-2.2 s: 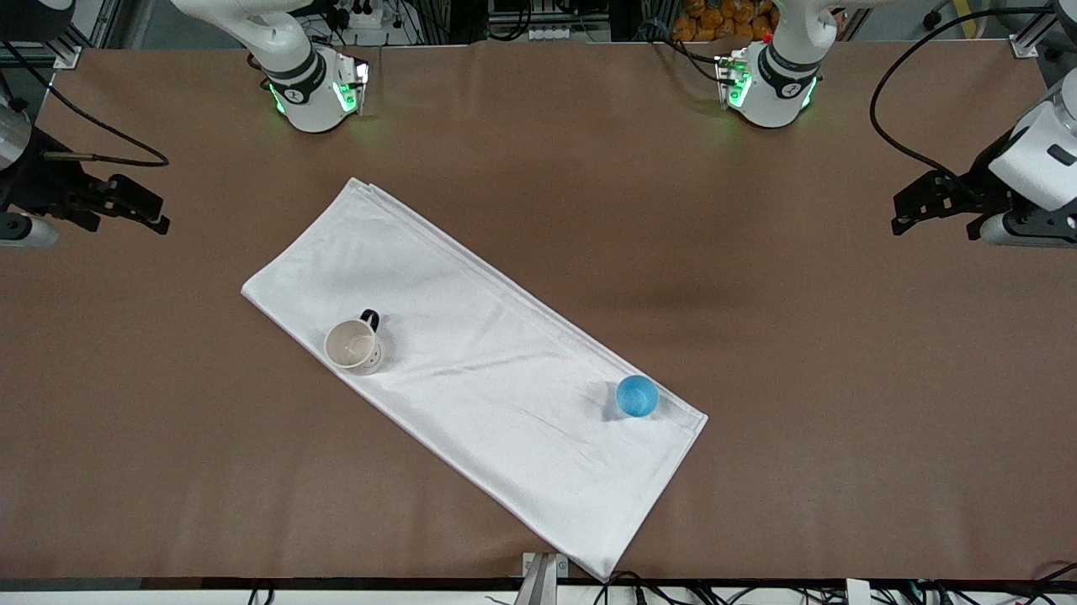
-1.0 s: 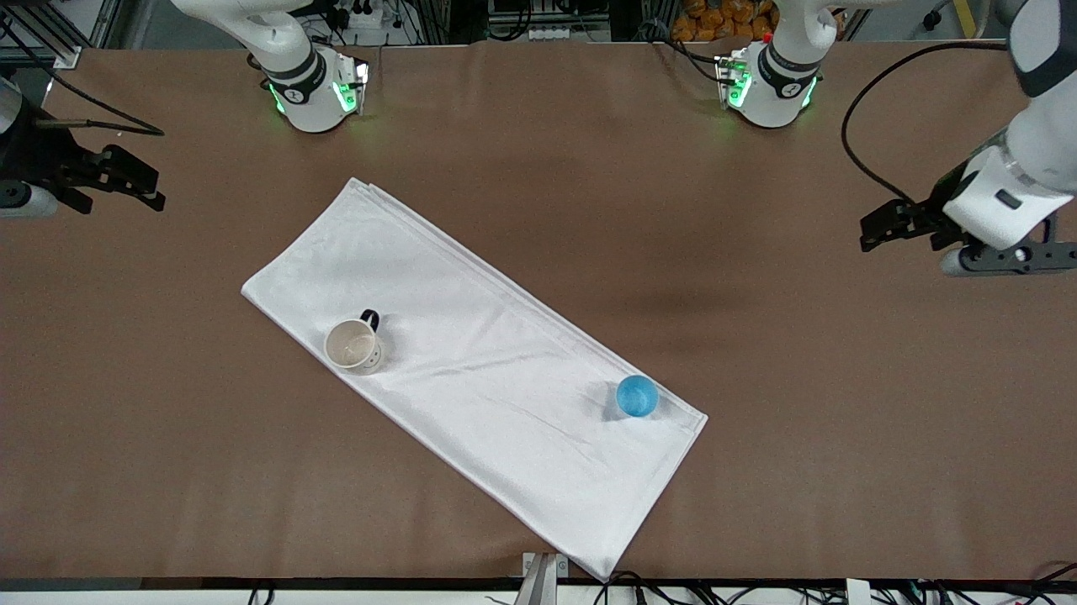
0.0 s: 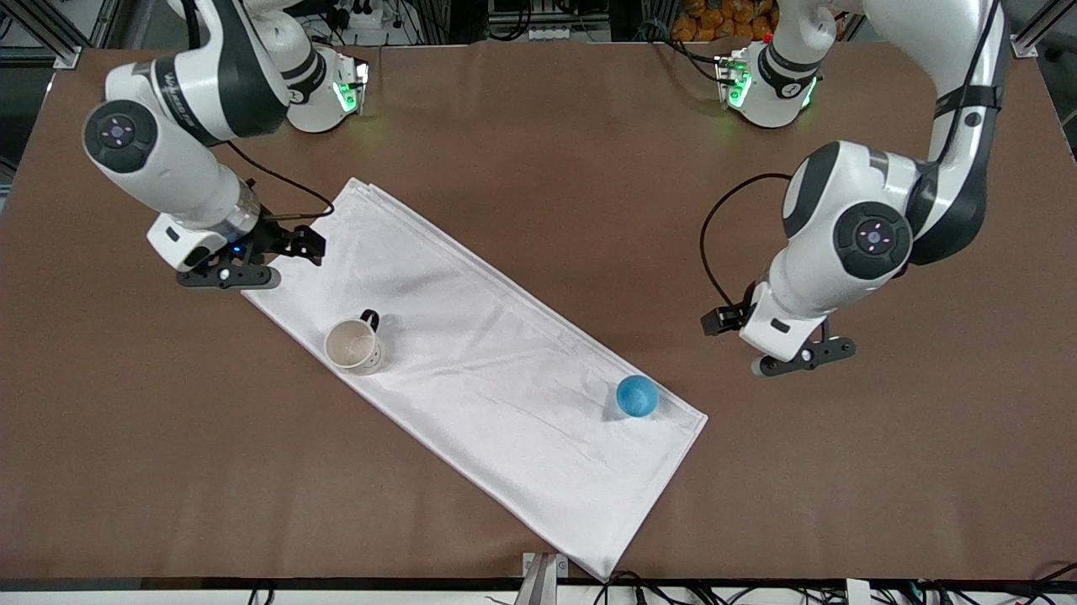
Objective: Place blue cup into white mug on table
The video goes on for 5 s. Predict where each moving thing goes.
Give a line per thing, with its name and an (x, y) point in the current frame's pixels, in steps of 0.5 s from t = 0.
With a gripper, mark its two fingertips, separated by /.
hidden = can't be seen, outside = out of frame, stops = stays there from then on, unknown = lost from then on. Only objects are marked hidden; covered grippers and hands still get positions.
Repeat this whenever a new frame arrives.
white mug with black handle: (355, 344) (355, 344) (355, 344) (355, 345) (355, 350) (394, 345) (478, 302) (554, 259) (562, 245) stops
blue cup: (636, 397) (636, 397) (636, 397) (636, 397) (636, 397) (636, 397) (643, 382) (650, 357) (650, 313) (651, 290) (644, 280)
robot's left gripper: (715, 330)/(767, 317) (680, 376)/(726, 356) (658, 392)/(701, 372) (649, 394)/(691, 374) (642, 391)/(683, 372) (638, 394)/(661, 377) (649, 388)/(650, 387) (671, 350)/(673, 349) (669, 307)/(671, 306) (675, 283)/(677, 282) (663, 275)/(665, 274)
robot's right gripper: (263, 261)/(316, 260) (314, 288)/(362, 288) (342, 302)/(384, 300) (352, 313)/(381, 313) (358, 318)/(367, 318) (390, 312)/(399, 313) (497, 261)/(506, 262) (560, 228)/(568, 229) (562, 216)/(570, 216) (553, 215)/(577, 218) (532, 183)/(577, 189)

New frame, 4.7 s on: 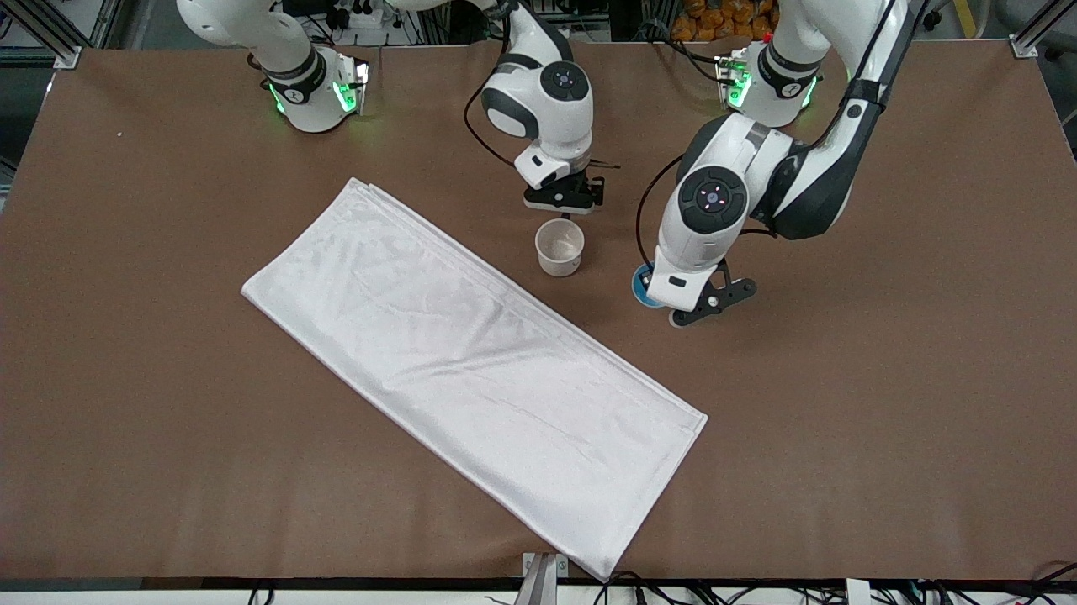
blue cup: (651, 286) (640, 276) (597, 262) (562, 234) (560, 217) (555, 218) (555, 223) (557, 235) (560, 241) stops
robot's left gripper: (672, 281)/(673, 280) (659, 271)/(661, 270) (616, 257)/(617, 256) (581, 228)/(583, 227) (581, 213)/(583, 213) (572, 216)/(574, 215) (572, 218)/(574, 218) (573, 229)/(575, 228) (578, 236)/(580, 235) (569, 248)/(591, 241) (603, 285)/(649, 276)
robot's right gripper: (547, 206)/(584, 211) (498, 176)/(547, 181) (379, 206)/(438, 208) (254, 246)/(318, 245) (190, 256)/(256, 254) (161, 266)/(226, 263) (125, 274)/(191, 268) (118, 275)/(187, 266) (116, 279)/(184, 271) stops

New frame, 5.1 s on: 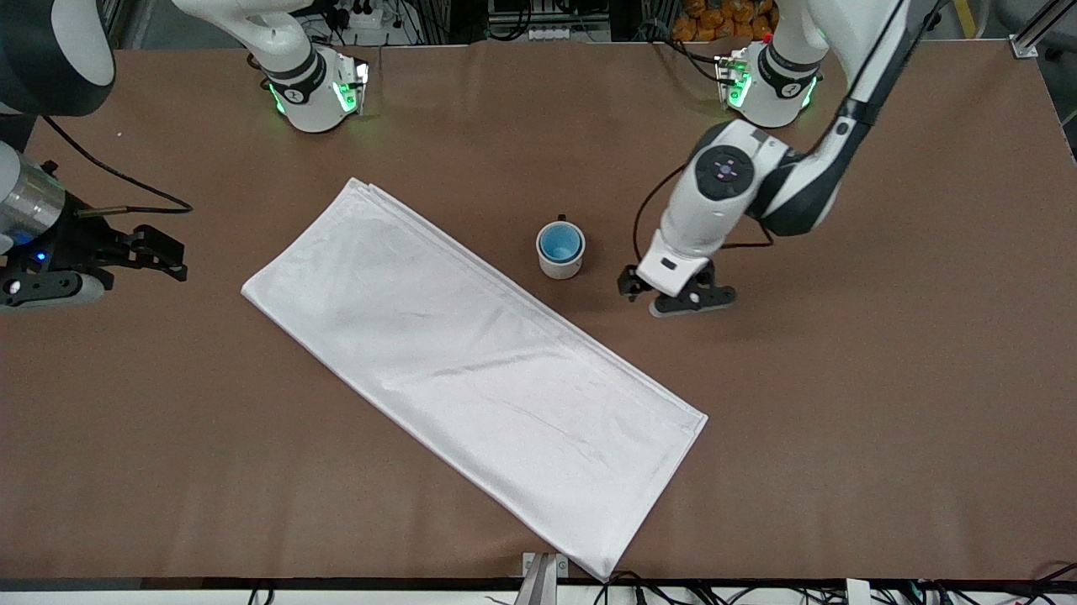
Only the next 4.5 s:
robot's left gripper: (631, 298)/(678, 291) (766, 330)/(819, 327) (834, 312)/(888, 300) (833, 285)/(889, 273) (875, 271)/(934, 266) (909, 218)/(977, 215) (921, 220)/(992, 220) (908, 231)/(979, 238) (908, 231)/(979, 238) (915, 238)/(987, 245)
robot's right gripper: (114, 282)/(182, 275) (119, 287)/(187, 279) (122, 288)/(189, 280) (122, 288)/(189, 280) (129, 291)/(196, 282) (109, 287)/(178, 279) (83, 268)/(155, 261) stops

